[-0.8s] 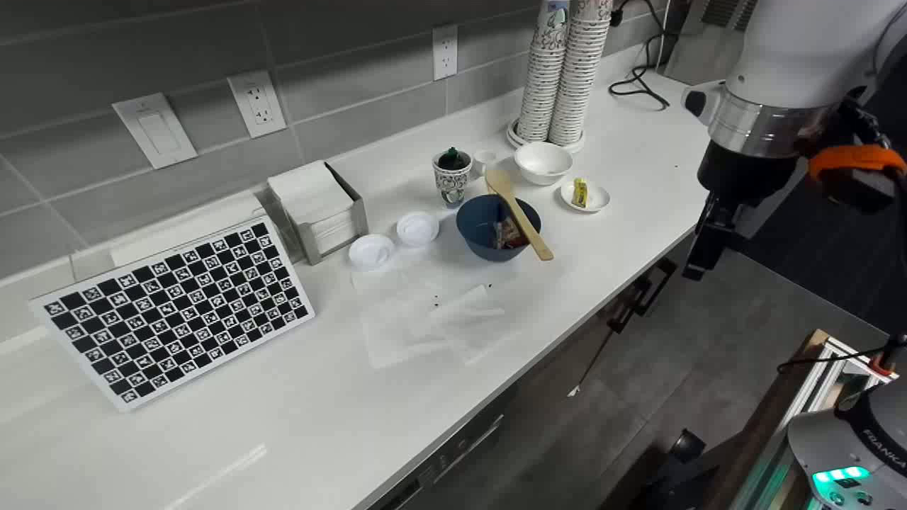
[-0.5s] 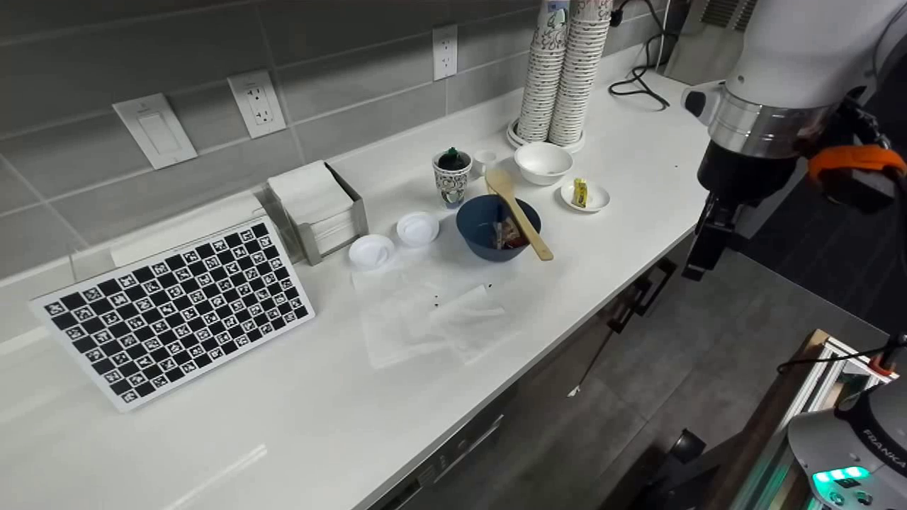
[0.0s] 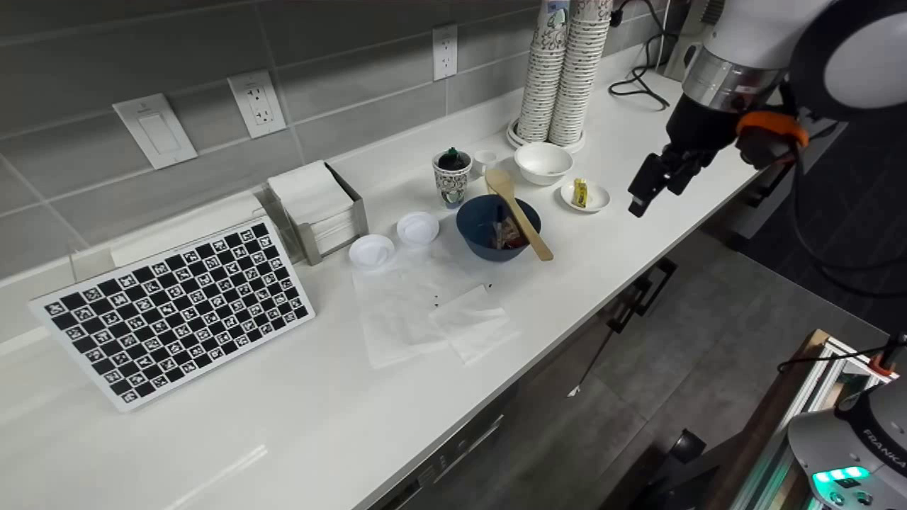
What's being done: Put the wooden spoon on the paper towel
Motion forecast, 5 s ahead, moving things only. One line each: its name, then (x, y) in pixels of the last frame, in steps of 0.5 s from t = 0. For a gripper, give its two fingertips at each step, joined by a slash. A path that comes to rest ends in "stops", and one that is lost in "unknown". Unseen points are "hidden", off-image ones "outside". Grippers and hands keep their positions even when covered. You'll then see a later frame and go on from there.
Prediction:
wooden spoon: (517, 210) (517, 210) (517, 210) (517, 210) (517, 210) (516, 210) (515, 211) (493, 218) (468, 229) (461, 255) (462, 274)
patterned paper cup: (452, 178) (452, 178) (452, 178) (452, 178) (452, 178) (452, 178) (452, 178) (433, 189) (414, 199) stops
dark green toy pepper: (452, 160) (452, 160) (452, 160) (452, 160) (452, 160) (452, 160) (452, 160) (417, 184) (380, 210) stops
gripper: (673, 191)/(637, 212) (601, 201)/(559, 208) (600, 200)/(558, 206) (590, 206)/(549, 210) (558, 210)/(517, 212) (537, 212)/(499, 213) (521, 218)/(499, 219) (510, 218)/(500, 219) (475, 238)/(467, 243) (470, 248)/(464, 254) (479, 280)/(478, 288)

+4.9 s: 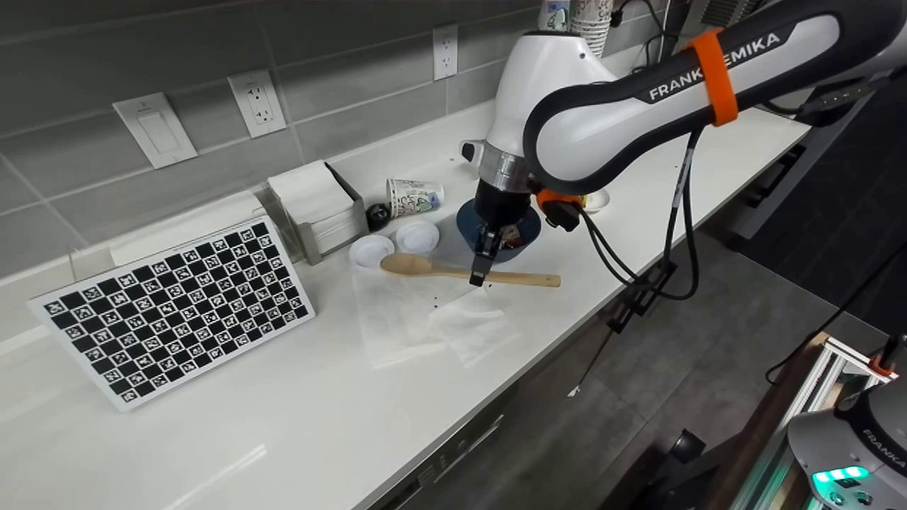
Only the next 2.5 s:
wooden spoon: (463, 273) (452, 281) (441, 289) (437, 294) stops
gripper: (479, 275)/(477, 283) (474, 304)/(477, 313) (454, 287)/(456, 295) (456, 291)/(458, 308) (457, 272)/(460, 300) (458, 273)/(461, 301)

